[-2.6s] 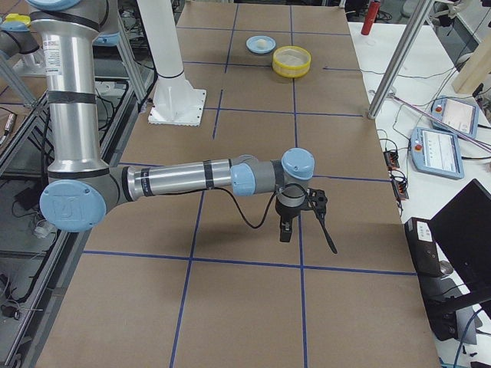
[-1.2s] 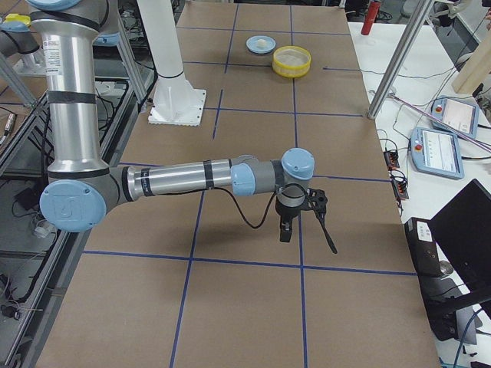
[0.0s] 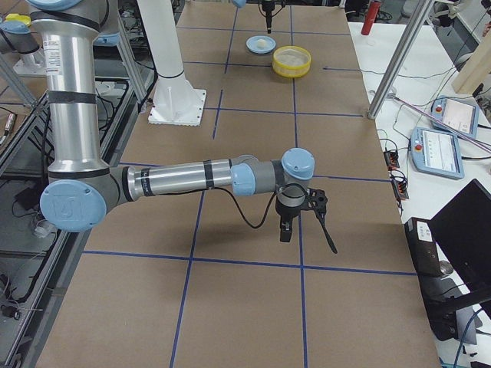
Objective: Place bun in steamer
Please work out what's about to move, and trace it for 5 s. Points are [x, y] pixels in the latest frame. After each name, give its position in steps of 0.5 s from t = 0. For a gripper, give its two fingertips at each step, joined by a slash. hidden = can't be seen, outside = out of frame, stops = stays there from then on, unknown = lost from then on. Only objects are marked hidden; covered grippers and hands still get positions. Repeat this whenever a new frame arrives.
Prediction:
small white bun: [261, 44] [261, 44] [261, 44] [261, 44] [261, 44] [261, 44] [261, 44] [262, 39] [265, 32] [269, 30] [277, 38]
left gripper (far arm): [269, 33]/[269, 29] [264, 39]/[264, 35] [262, 42]/[263, 38] [261, 44]/[261, 40] [259, 47]/[260, 42] [259, 46]/[260, 42] [259, 46]/[260, 42] [261, 41]/[262, 37] [263, 34]/[264, 31] [267, 32]/[268, 28] [275, 39]/[276, 36]

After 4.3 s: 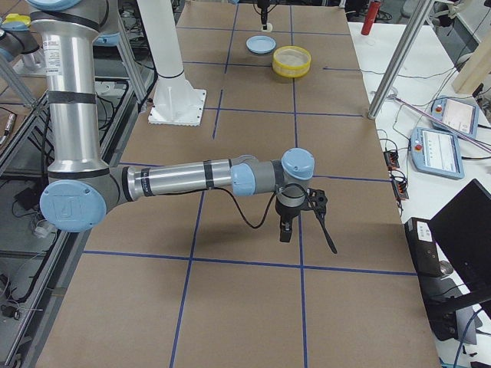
small white bun: [266, 28] [275, 36] [283, 44] [292, 51] [291, 55] [291, 58] stops
left gripper (far arm): [265, 29]/[265, 26] [273, 37]/[274, 34] [281, 45]/[282, 41] [289, 53]/[291, 49] [290, 56]/[291, 53] [291, 59]/[291, 56] [291, 55]/[292, 50] [292, 36]/[292, 32] [292, 24]/[292, 20] outside outside

